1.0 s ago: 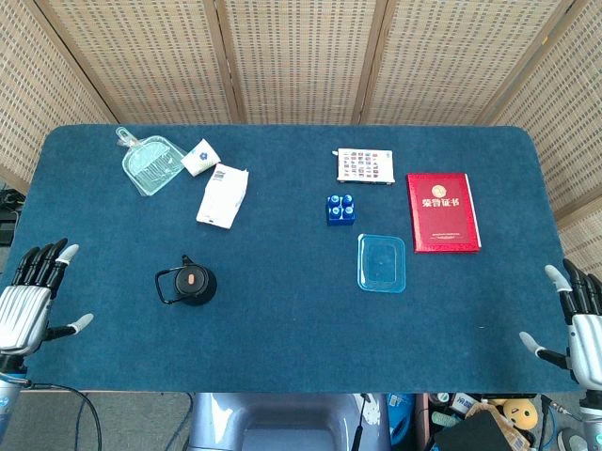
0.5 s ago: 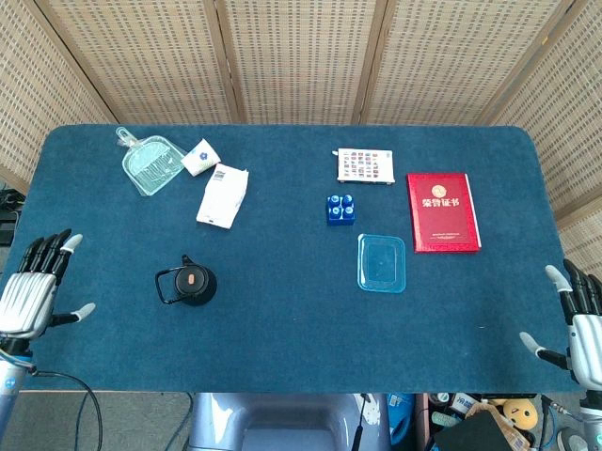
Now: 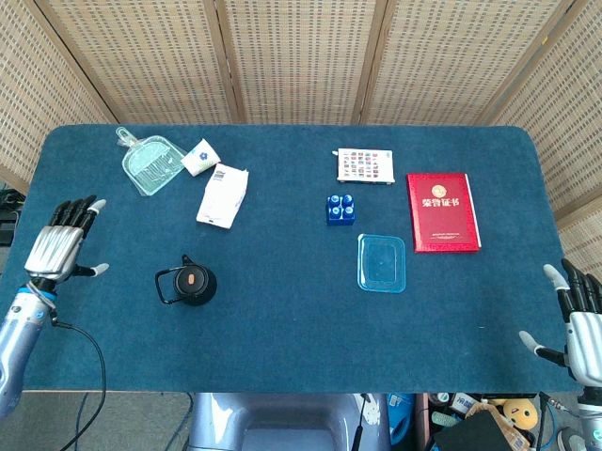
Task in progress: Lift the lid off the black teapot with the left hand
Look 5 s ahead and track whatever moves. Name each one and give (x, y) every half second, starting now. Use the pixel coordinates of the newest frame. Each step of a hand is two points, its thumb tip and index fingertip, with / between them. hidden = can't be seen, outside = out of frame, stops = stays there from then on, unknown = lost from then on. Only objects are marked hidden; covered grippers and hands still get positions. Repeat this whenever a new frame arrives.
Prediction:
black teapot: (191, 283) (191, 283) (197, 288) (203, 304) stops
black teapot lid with brown knob: (191, 280) (191, 280) (197, 284) (201, 298) (201, 298) (201, 298) (201, 298) (201, 298) (201, 298) (193, 277) (161, 259)
left hand: (108, 266)/(105, 201) (157, 259)/(159, 199) (176, 271)/(186, 215) (181, 306)/(200, 246) (167, 304)/(189, 241) (184, 305)/(196, 280) (193, 303)/(199, 288) (200, 302)/(206, 293) (201, 302)/(205, 294) (194, 281)/(197, 274) (162, 263)/(164, 256)

